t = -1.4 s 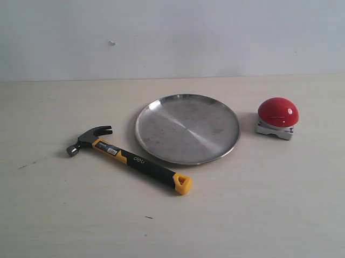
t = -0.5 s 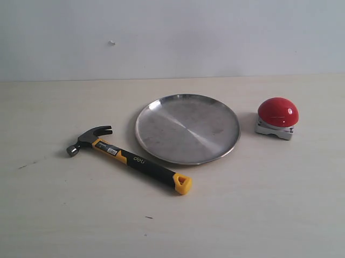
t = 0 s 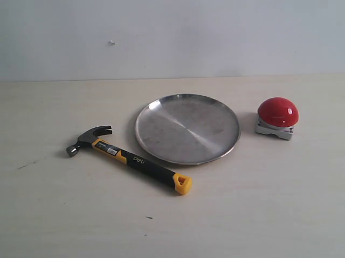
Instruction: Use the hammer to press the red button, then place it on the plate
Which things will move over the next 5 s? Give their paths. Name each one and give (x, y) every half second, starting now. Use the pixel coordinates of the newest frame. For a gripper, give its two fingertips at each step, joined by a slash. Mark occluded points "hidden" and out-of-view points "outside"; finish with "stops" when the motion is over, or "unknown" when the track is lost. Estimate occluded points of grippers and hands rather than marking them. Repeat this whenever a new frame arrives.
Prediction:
robot's left gripper: outside outside (38, 82)/(38, 82) (99, 120)/(100, 120) (111, 117)/(112, 117) (116, 126)/(116, 126) (95, 130)/(95, 129) (99, 142)/(111, 125) (97, 153)/(110, 132) (98, 156)/(113, 137) (99, 160)/(114, 141)

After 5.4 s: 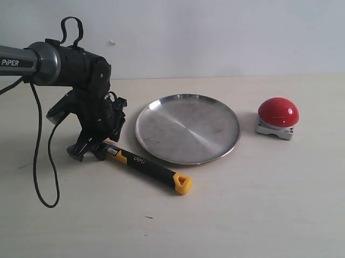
black and yellow claw hammer: (130, 159) (128, 162) (128, 168) (129, 173) (150, 182) (171, 182) (153, 192) (159, 190) (170, 179) (189, 160) (189, 155)
robot's left gripper: (103, 160)/(117, 142) (104, 157)/(113, 147) (95, 160)/(107, 151) (95, 155)/(109, 147) (107, 152)/(123, 140) (136, 145)/(150, 130) (134, 145)/(150, 132) (140, 142)/(157, 136) (173, 122)/(188, 115) (197, 100)/(209, 89) (205, 109)/(215, 101)

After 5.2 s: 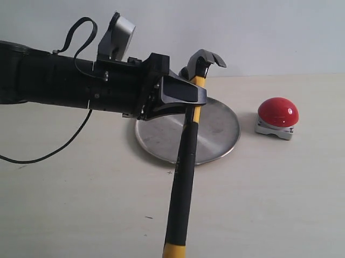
black and yellow claw hammer: (187, 155) (188, 156) (188, 154) (184, 138) (182, 131) (181, 131) (181, 131) (181, 131) (181, 131) (178, 129) (181, 127)
robot's left gripper: (199, 105)/(209, 97) (199, 105)/(209, 97) (197, 104)/(207, 96) (188, 88)/(199, 81) (182, 83)/(193, 75) (182, 83)/(193, 75) (182, 83)/(193, 75) (182, 83)/(193, 75) (182, 83)/(193, 75) (179, 85)/(191, 78) (188, 84)/(199, 77)
robot's right gripper: outside outside (297, 156)/(297, 156) (209, 169)/(230, 171) (177, 179)/(205, 167) (169, 165)/(197, 158) (234, 151)/(270, 147) (212, 168)/(245, 162) (186, 164)/(218, 162) (175, 179)/(205, 172) (180, 176)/(211, 168)

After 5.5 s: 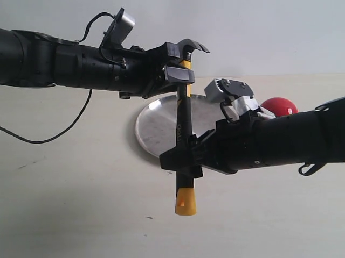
black and yellow claw hammer: (184, 125) (185, 124) (186, 121) (182, 121) (180, 118) (187, 114) (207, 105) (253, 77) (293, 92) (294, 99) (297, 100)
robot's left gripper: (186, 83)/(197, 76) (186, 83)/(197, 76) (185, 81)/(196, 74) (183, 86)/(202, 73) (173, 94)/(192, 83) (164, 99)/(188, 86) (161, 92)/(184, 82) (135, 70)/(135, 70) (55, 94)/(55, 94) outside outside
robot's right gripper: (161, 164)/(191, 159) (164, 160)/(177, 158) (165, 156)/(177, 155) (167, 155)/(178, 153) (169, 154)/(180, 151) (174, 142)/(185, 139) (193, 123)/(205, 121) (241, 99)/(255, 98) (282, 113)/(299, 110) (284, 119)/(300, 116) (287, 120)/(303, 117)

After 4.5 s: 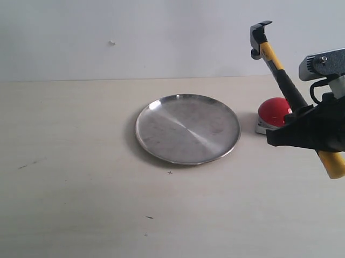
black and yellow claw hammer: (294, 99) (297, 100) (297, 100) (308, 97) (311, 112) (312, 103) (328, 101) (327, 104) (334, 110) (330, 115) (323, 111)
robot's right gripper: (284, 119)/(300, 116) (287, 120)/(303, 117) (287, 120)/(304, 117) (284, 111)/(299, 115) (296, 137)/(311, 140) (298, 130)/(313, 130) (321, 132)/(336, 132) (318, 126)/(333, 127) (323, 134)/(338, 136) (318, 142)/(333, 143) (314, 132)/(329, 134)

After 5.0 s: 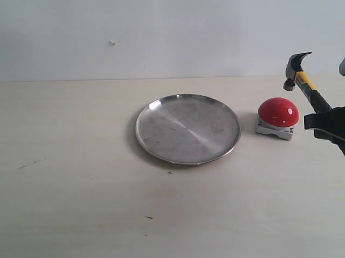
black and yellow claw hammer: (323, 111) (325, 104) (322, 95) (306, 86) (275, 80) (244, 74) (221, 85) (198, 97) (178, 105) (176, 111) (184, 113)
red dome button on grey base: (278, 118) (278, 118) (278, 118) (282, 119) (293, 120) (303, 120) stops
robot's right gripper: (314, 132)/(329, 134) (311, 133)/(326, 134) (331, 71)/outside (295, 153)/(308, 154) (233, 63)/(245, 68) (232, 91)/(245, 93) (255, 56)/(269, 59) (187, 102)/(196, 108) (164, 114)/(172, 120) (163, 120)/(171, 126) (172, 122)/(180, 127)

